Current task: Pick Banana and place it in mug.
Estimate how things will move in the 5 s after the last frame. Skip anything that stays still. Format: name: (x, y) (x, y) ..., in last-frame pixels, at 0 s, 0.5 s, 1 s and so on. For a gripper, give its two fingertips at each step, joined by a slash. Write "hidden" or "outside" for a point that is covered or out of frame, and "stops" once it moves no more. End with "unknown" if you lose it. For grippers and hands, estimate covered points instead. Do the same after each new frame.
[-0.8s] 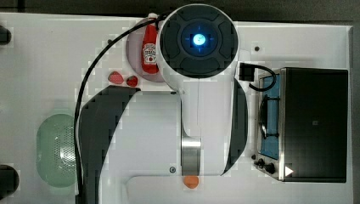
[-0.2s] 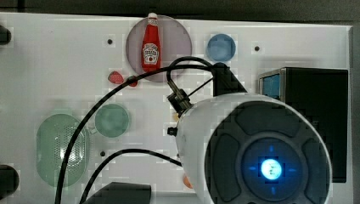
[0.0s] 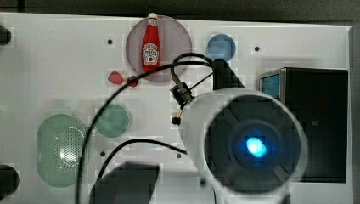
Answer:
peeled toy banana: (184, 121) (184, 121) (184, 121) (185, 121) (187, 121) (189, 122) (191, 117) hidden (124, 121) (119, 121) (113, 120)
gripper: (210, 134)/(185, 101) (203, 133)/(187, 109) (199, 132)/(185, 112) (198, 134)/(185, 116) (193, 129)/(184, 116) (192, 126)/(186, 118) (199, 132)/(192, 121) (196, 117)/(186, 104) (140, 136)/(132, 126) (94, 142)/(87, 132) (97, 139)/(92, 130)

